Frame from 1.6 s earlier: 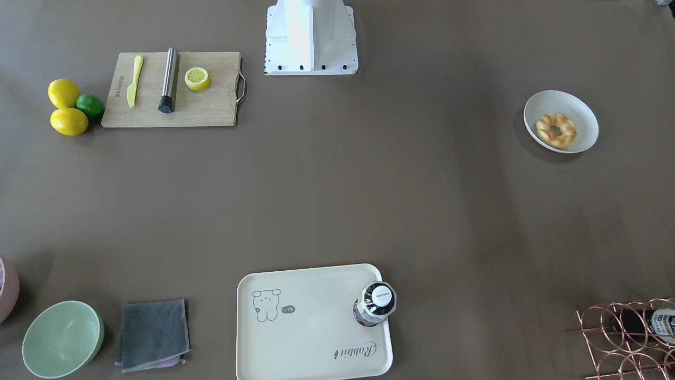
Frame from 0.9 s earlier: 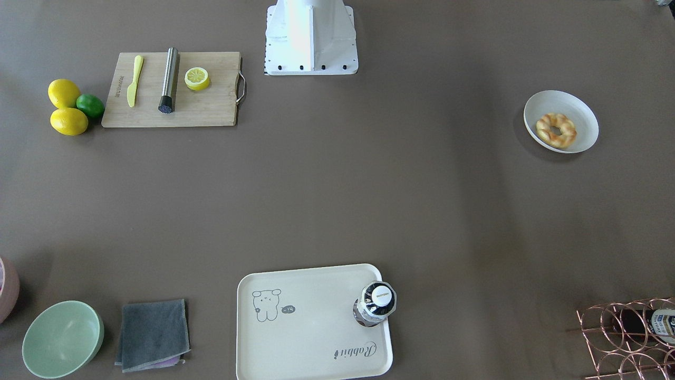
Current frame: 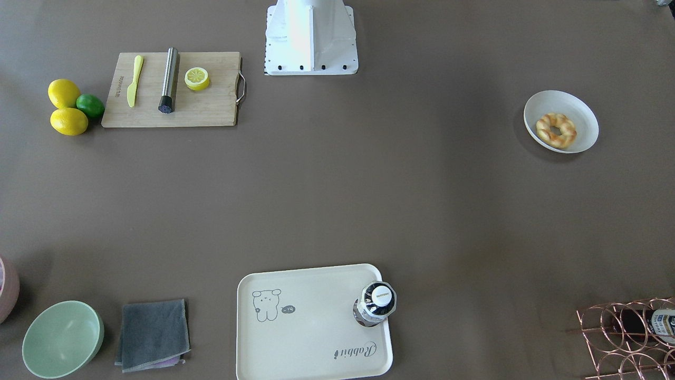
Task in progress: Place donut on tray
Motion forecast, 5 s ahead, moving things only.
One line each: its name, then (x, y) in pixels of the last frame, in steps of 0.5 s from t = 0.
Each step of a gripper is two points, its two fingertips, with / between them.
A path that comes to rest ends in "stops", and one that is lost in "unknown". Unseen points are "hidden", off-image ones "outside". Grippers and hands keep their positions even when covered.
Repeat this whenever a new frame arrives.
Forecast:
white bowl: (561, 121) (561, 121) (561, 121) (561, 121) (561, 121) (561, 121) (561, 121) (561, 121) (561, 121) (553, 123) (540, 131)
golden twisted donut: (556, 130) (556, 130) (556, 130) (556, 130) (556, 130) (556, 130) (556, 130) (556, 130) (555, 130) (547, 131) (536, 141)
robot's left gripper: outside outside outside outside/(655, 108) (654, 122)/(624, 116) (638, 124)/(611, 118) (619, 125)/(598, 119) (611, 126)/(595, 121) (601, 125)/(600, 125) (595, 123)/(594, 123) (578, 136)/(577, 136)

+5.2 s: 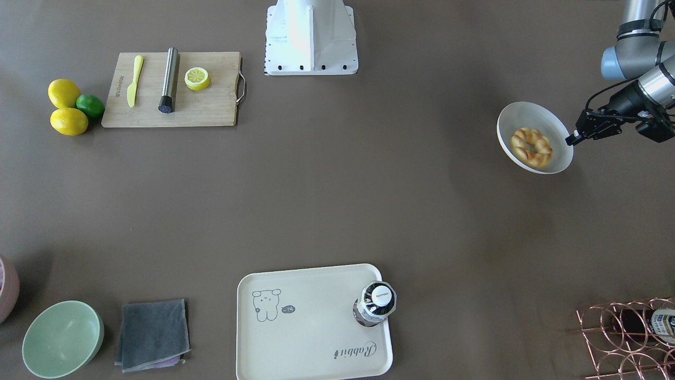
white bowl: (535, 137) (494, 141) (453, 144) (389, 147) (336, 146) (317, 136) (298, 126) (286, 121) stops
golden twisted donut: (530, 148) (491, 152) (452, 156) (391, 160) (341, 160) (322, 150) (304, 140) (292, 134) stops
robot's left gripper: (572, 141)/(571, 141) (549, 150)/(548, 150) (499, 143)/(498, 143) (429, 148)/(428, 147) (371, 136)/(370, 136) (340, 117)/(338, 118) (335, 113)/(334, 113) stops
robot's right gripper: outside (45, 179)/outside (129, 173)/(87, 177) (208, 155)/(169, 158) (250, 136)/(212, 139) (255, 128)/(218, 130) (254, 121)/(224, 124) (257, 121)/(233, 123) (250, 118)/(240, 119) stops

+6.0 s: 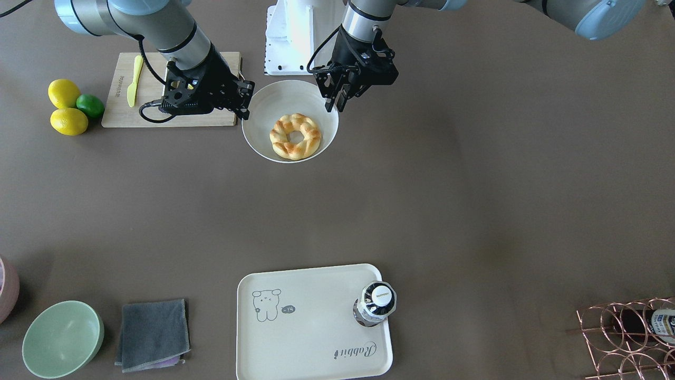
white bowl: (290, 121) (285, 151) (280, 180) (277, 240) (282, 286) (294, 307) (307, 328) stops
golden twisted donut: (295, 136) (290, 166) (284, 195) (279, 257) (283, 304) (294, 325) (305, 345) stops
robot's left gripper: (336, 109)/(331, 109) (366, 99)/(333, 98) (416, 92)/(378, 88) (492, 106)/(451, 101) (587, 122)/(543, 113) (643, 127)/(596, 115) (646, 127)/(599, 115) (656, 129)/(609, 119) outside/(674, 132) outside outside
robot's right gripper: (247, 117)/(246, 117) (244, 123)/(243, 123) (235, 157)/(234, 157) (237, 221)/(236, 221) (226, 281)/(225, 280) (247, 310)/(246, 309) (273, 305)/(265, 302) (257, 310)/(220, 299) (137, 289)/(90, 284) outside outside

